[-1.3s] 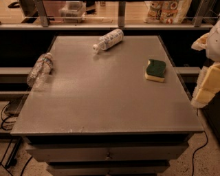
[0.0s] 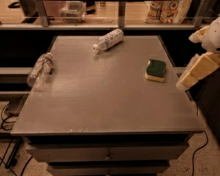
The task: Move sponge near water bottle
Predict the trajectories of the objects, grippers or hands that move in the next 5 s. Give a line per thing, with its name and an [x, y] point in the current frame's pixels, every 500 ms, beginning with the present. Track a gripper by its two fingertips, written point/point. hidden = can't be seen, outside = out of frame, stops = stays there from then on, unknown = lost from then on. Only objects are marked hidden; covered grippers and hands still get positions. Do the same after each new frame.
green and yellow sponge: [156, 70] [156, 70] [156, 70] [156, 70] [156, 70] [156, 70] [155, 70] [150, 70] [142, 63] [140, 57] [128, 56]
robot gripper with yellow fingers: [179, 87]/[190, 38] [171, 87]/[183, 41] [163, 87]/[176, 44] [157, 86]/[171, 47] [154, 84]/[172, 53] [151, 82]/[170, 59] [147, 81]/[161, 63] [143, 79]/[153, 64] [135, 72]/[144, 58] [136, 67]/[142, 51] [124, 66]/[130, 50]

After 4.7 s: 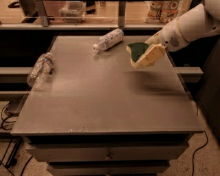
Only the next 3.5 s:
green and yellow sponge: [140, 55] [122, 56] [104, 58] [86, 60] [70, 63] [64, 65] [64, 66] [67, 69]
robot gripper with yellow fingers: [136, 65]/[142, 49] [118, 66]/[123, 50] [99, 68]/[105, 51] [81, 69]/[87, 53] [62, 71]/[70, 57] [56, 72]/[64, 58] [56, 72]/[64, 59] [54, 73]/[68, 58]

